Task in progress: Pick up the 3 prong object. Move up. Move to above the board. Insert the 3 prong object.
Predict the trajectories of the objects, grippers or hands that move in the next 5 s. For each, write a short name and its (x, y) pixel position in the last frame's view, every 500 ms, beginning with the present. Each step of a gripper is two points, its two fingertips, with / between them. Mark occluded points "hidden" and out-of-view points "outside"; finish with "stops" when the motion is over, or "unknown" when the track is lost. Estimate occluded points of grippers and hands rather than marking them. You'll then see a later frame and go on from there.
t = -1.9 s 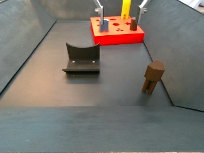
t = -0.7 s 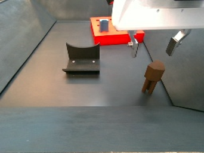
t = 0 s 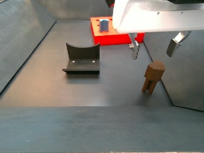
brown three-prong object: (153, 76) (153, 76) (153, 76) (157, 76) (155, 73) (156, 67) (161, 55) (166, 41) (172, 24) (178, 7) hidden
gripper: (136, 57)/(167, 55) (141, 62)/(171, 58) (144, 71)/(170, 66) (150, 73)/(161, 71) (149, 71)/(160, 68) (149, 65)/(160, 63) (154, 54)/(166, 52) (159, 37)/(172, 36) (166, 15)/(180, 15) outside outside

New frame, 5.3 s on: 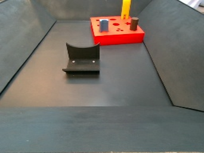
brown three-prong object: hidden hidden hidden hidden hidden (122, 0) (121, 3) (121, 10) (122, 18) stops
gripper: outside outside outside outside outside outside outside (118, 7)/(124, 10) (119, 13)/(125, 15) stops

